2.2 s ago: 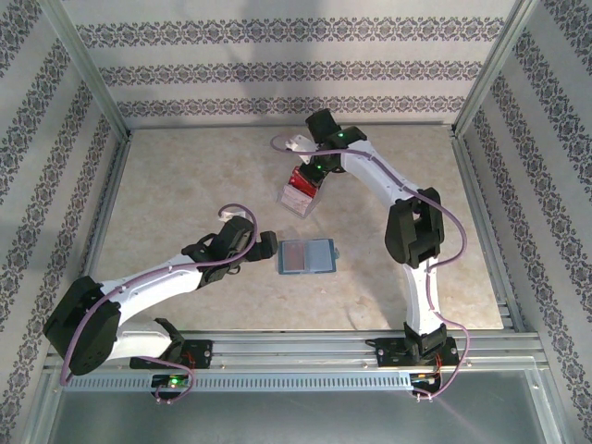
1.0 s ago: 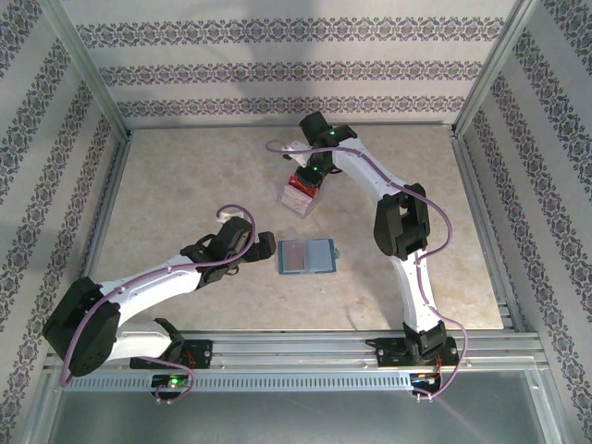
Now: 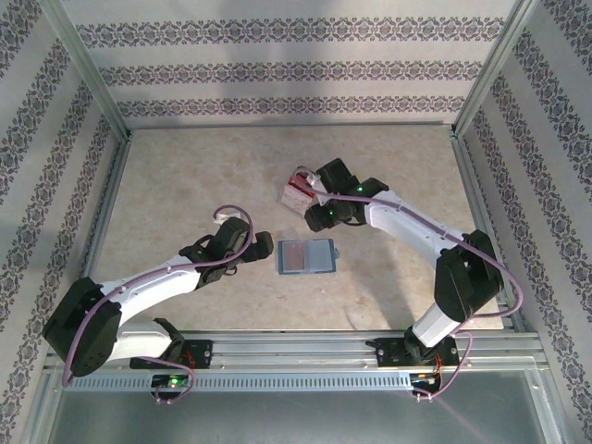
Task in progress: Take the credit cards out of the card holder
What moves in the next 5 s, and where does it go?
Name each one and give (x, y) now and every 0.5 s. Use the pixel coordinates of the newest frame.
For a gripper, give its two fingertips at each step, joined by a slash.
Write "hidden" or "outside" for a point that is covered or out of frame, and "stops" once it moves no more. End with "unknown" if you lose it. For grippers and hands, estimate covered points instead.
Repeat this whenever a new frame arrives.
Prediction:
robot's left gripper: (238, 244)/(268, 239) (237, 247)/(266, 240) (228, 249)/(256, 239) (226, 249)/(254, 238) (226, 249)/(254, 238) (226, 249)/(254, 238) (227, 249)/(255, 239) (228, 248)/(256, 238) (240, 244)/(267, 238) (266, 246)/(289, 245) (280, 252)/(296, 253)
robot's right gripper: (311, 222)/(325, 214) (300, 243)/(318, 235) (287, 265)/(311, 254) (282, 264)/(306, 253) (282, 266)/(305, 257) (285, 265)/(302, 258) (290, 264)/(305, 257) (295, 258)/(310, 251) (309, 256)/(323, 250) (325, 254)/(338, 250) (334, 247)/(339, 246)

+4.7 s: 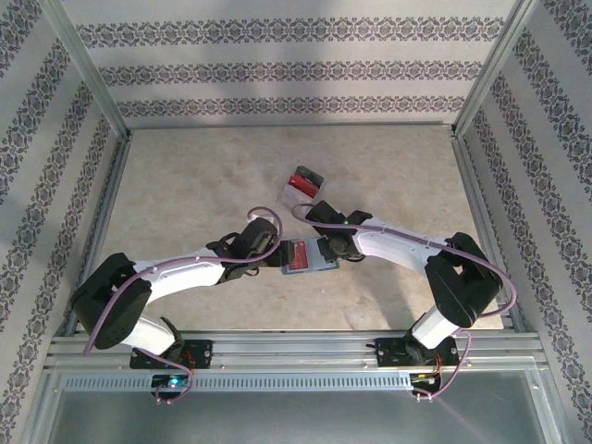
robot's left gripper: (274, 249)/(293, 249) (282, 252)/(296, 253) (286, 252)/(296, 252) (289, 253)/(295, 252) stops
robot's right gripper: (330, 253)/(341, 249) (330, 242)/(336, 241) (314, 249)/(322, 248) (307, 252)/(314, 252) (305, 250)/(313, 249) (304, 252)/(311, 252) (302, 254)/(310, 254) stops

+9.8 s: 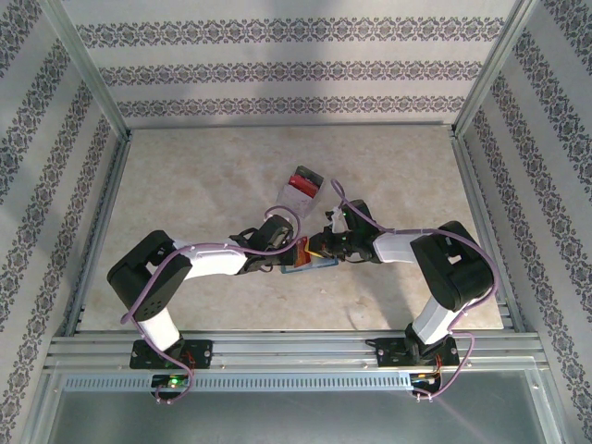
red credit card: (301, 252) (301, 252) (302, 252) (302, 253) (302, 253) (302, 253) (305, 253) (308, 253) (312, 253) (315, 253) (319, 253)
robot's right gripper: (305, 249)/(305, 249) (307, 250)/(307, 250) (308, 250)/(308, 250) (308, 251)/(308, 251) (309, 250)/(309, 250) (309, 250)/(309, 251) (311, 251)/(311, 251) (314, 250)/(314, 251) (318, 250)/(318, 250) (321, 251)/(321, 251) (323, 251)/(323, 251)

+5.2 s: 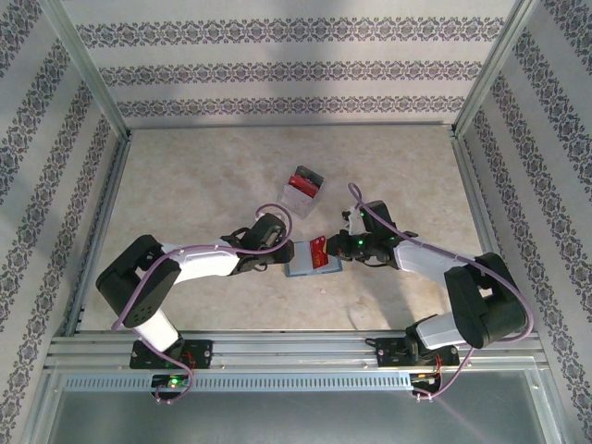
red credit card: (319, 253) (321, 243) (317, 220) (313, 192) (307, 183) (305, 181) (304, 182) stops
robot's left gripper: (287, 248)/(293, 248) (278, 244)/(295, 244) (262, 241)/(290, 240) (256, 242)/(286, 240) (253, 244)/(283, 242) (249, 243)/(279, 241) (248, 243)/(278, 240) (247, 242)/(278, 240) (247, 242)/(278, 240) (242, 244)/(273, 241) (234, 245)/(265, 240)
robot's right gripper: (324, 249)/(324, 249) (325, 242)/(325, 242) (320, 219)/(321, 219) (313, 188)/(313, 188) (309, 181)/(309, 181) (305, 176)/(306, 176) (306, 179)/(306, 179) (306, 183)/(308, 181) (305, 182)/(309, 179) (313, 199)/(321, 194) (313, 246)/(329, 239)

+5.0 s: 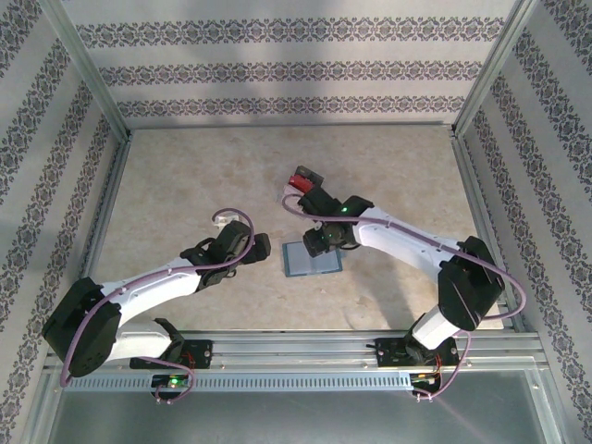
robot's left gripper: (234, 245)/(265, 240) (232, 248)/(262, 242) (229, 250)/(259, 243) (229, 250)/(259, 243) (229, 250)/(259, 243) (229, 250)/(259, 243) (229, 250)/(259, 243) (229, 250)/(259, 243) (230, 250)/(259, 243) (224, 247)/(254, 238) (224, 248)/(253, 238)
robot's right gripper: (312, 247)/(329, 240) (297, 265)/(314, 258) (290, 267)/(310, 258) (293, 266)/(310, 258) (287, 268)/(310, 258) (292, 266)/(304, 261) (302, 260)/(313, 256) (320, 254)/(330, 251) (314, 254)/(325, 250) (291, 270)/(306, 263) (286, 270)/(304, 262)

